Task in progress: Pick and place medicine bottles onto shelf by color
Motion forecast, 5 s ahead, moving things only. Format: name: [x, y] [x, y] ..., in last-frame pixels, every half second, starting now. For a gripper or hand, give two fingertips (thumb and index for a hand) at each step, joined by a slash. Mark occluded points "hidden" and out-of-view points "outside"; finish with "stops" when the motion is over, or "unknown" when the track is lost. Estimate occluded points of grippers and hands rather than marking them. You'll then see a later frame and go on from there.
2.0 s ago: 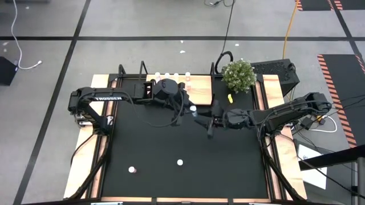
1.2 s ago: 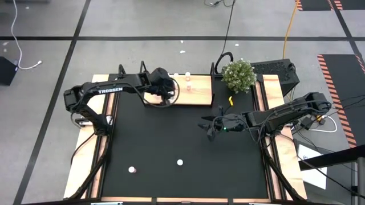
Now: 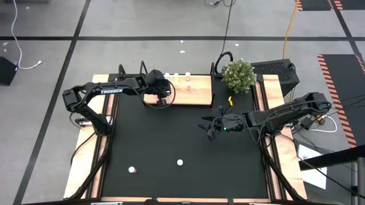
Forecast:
yellow medicine bottle: [180, 163] [180, 163] [180, 163] [180, 163] [180, 163] [180, 163] [180, 163] [180, 165] [180, 165] [182, 155] [183, 148]
left gripper: [168, 96]/[169, 91] [168, 95]/[169, 90] [168, 95]/[169, 90] [169, 97]/[169, 88] [170, 93]/[169, 84] [177, 129]/[176, 118] [170, 156]/[171, 145] [173, 162]/[174, 151] [175, 161]/[176, 151] [178, 152]/[179, 141] [180, 147]/[181, 138]
right gripper: [198, 125]/[201, 117] [198, 125]/[201, 117] [198, 125]/[201, 117] [198, 125]/[201, 117] [197, 125]/[200, 118] [196, 149]/[195, 140] [189, 164]/[184, 153] [183, 168]/[180, 161] [181, 167]/[180, 162] [184, 158]/[182, 153] [184, 151]/[183, 147]

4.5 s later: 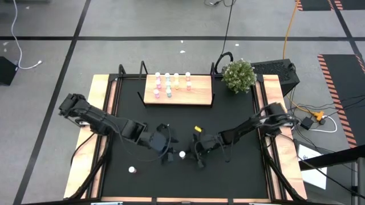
yellow medicine bottle: [182, 155] [183, 148] [184, 142] [184, 135] [184, 130] [183, 114] [180, 97] hidden hidden hidden hidden
left gripper: [178, 152]/[179, 141] [180, 147]/[181, 138] [182, 143]/[183, 135] [184, 138]/[185, 132] [184, 132]/[185, 127] [182, 116]/[183, 111] [179, 99]/[180, 93] [179, 97]/[179, 92] [178, 96]/[178, 91] stops
right gripper: [184, 158]/[182, 153] [184, 151]/[183, 147] [185, 145]/[184, 140] [185, 138]/[184, 134] [187, 137]/[187, 130] [192, 131]/[194, 123] [196, 127]/[199, 119] [197, 128]/[201, 120] [197, 127]/[201, 119] [197, 126]/[201, 118] [194, 128]/[197, 121]

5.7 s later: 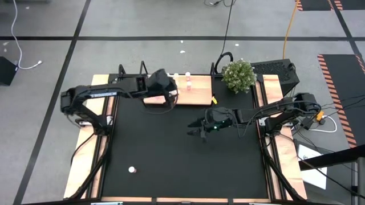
left gripper: [176, 98]/[176, 88] [157, 123]/[158, 113] [139, 145]/[143, 135] [129, 163]/[134, 153] [121, 173]/[127, 164] [118, 175]/[125, 166] [118, 175]/[125, 166] [121, 174]/[127, 165] [121, 175]/[127, 165] [127, 174]/[132, 166] [129, 173]/[133, 166]
right gripper: [186, 133]/[187, 126] [186, 141]/[187, 133] [180, 150]/[181, 141] [155, 160]/[157, 152] [141, 168]/[143, 157] [137, 171]/[138, 160] [135, 174]/[134, 163] [133, 172]/[132, 167] [133, 173]/[132, 167] [137, 173]/[136, 164] [149, 173]/[147, 163]
human hand: outside outside outside outside outside outside outside [38, 50]/[35, 56] [90, 44]/[86, 49] [159, 16]/[155, 21] outside

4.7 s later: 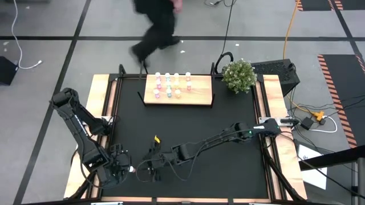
red medicine bottle: [132, 169] [132, 170] [132, 170] [132, 170] [132, 170] [136, 169] [166, 142] [192, 99] [190, 96] [190, 95] hidden
left gripper: [129, 174]/[133, 166] [129, 173]/[133, 167] [129, 172]/[133, 167] [129, 172]/[133, 167] [130, 172]/[133, 168] [134, 172]/[137, 167] [165, 144]/[167, 139] [192, 101]/[192, 96] [191, 97]/[190, 92] [191, 96]/[190, 91] [190, 98]/[188, 89]
right gripper: [139, 173]/[137, 163] [154, 172]/[152, 163] [163, 173]/[160, 164] [163, 174]/[160, 164] [162, 172]/[160, 163] [171, 163]/[169, 153] [209, 145]/[210, 136] [225, 117]/[230, 111] [230, 115]/[234, 109] [231, 116]/[234, 110] [232, 118]/[235, 111]

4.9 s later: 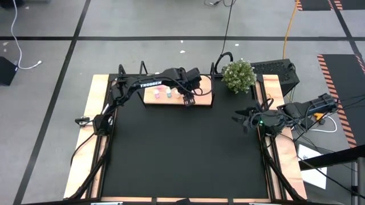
left gripper: [192, 98]/[190, 89] [176, 99]/[175, 92] [161, 100]/[160, 96] [148, 101]/[148, 99] [144, 105]/[144, 104] [141, 109]/[141, 108] [141, 113]/[140, 111] [143, 115]/[143, 114] stops
right gripper: [232, 118]/[234, 111] [237, 118]/[241, 111] [242, 117]/[247, 111] [245, 117]/[250, 112] [239, 118]/[245, 114] [233, 119]/[240, 117] [230, 118]/[235, 117] [229, 117]/[230, 115] stops

